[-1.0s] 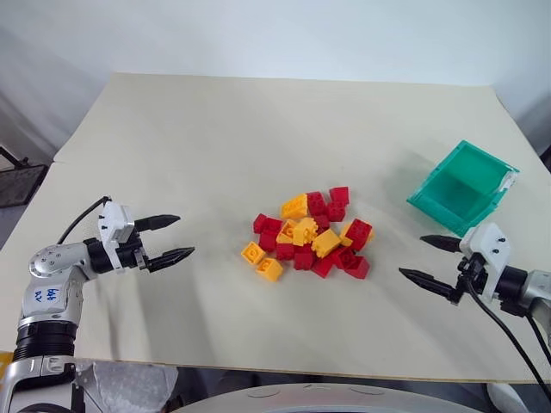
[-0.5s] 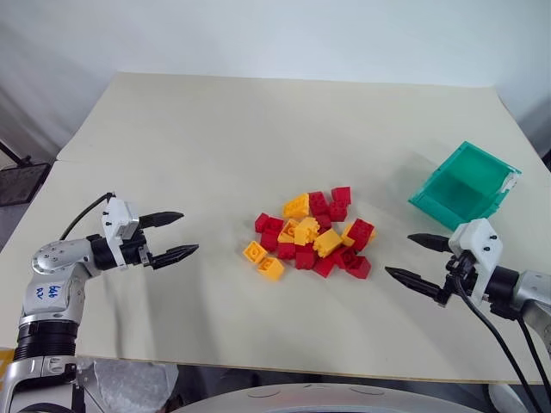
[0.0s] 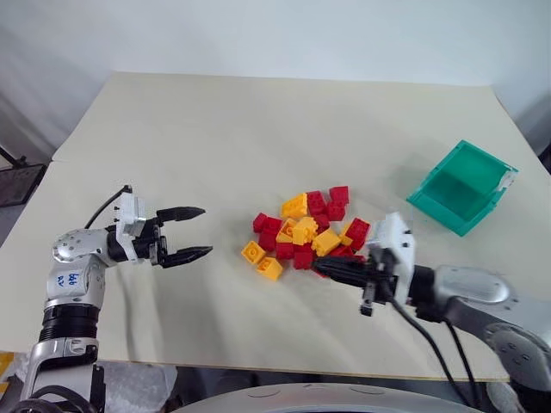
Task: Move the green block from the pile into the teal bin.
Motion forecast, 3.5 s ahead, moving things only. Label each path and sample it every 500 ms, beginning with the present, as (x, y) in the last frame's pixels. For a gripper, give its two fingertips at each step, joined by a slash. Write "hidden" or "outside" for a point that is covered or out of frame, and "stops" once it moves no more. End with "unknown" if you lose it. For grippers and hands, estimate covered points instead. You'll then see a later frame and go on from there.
green block: hidden hidden hidden (347, 233) (351, 232) (349, 231) (387, 204) (471, 164)
red block: (357, 233) (367, 210) (372, 196) (370, 187) (375, 186) (373, 185) (373, 185) (365, 182)
yellow block: (325, 243) (330, 221) (335, 216) stops
yellow block: (349, 234) (353, 222) (356, 210) (355, 202) (359, 201) (357, 200) (357, 200) (350, 198)
left gripper: (206, 211)/(214, 248) (213, 215)/(215, 255) (218, 210)/(222, 250) (221, 206)/(226, 247) (220, 213)/(224, 253) (220, 217)/(225, 258) (237, 202)/(242, 243) (275, 183)/(282, 221)
right gripper: (315, 261)/(313, 266) (326, 230)/(325, 233) (383, 241)/(377, 250) (436, 243)/(418, 270) (358, 214)/(339, 242) (348, 217)/(334, 243) (383, 192)/(370, 209) (457, 160)/(446, 165)

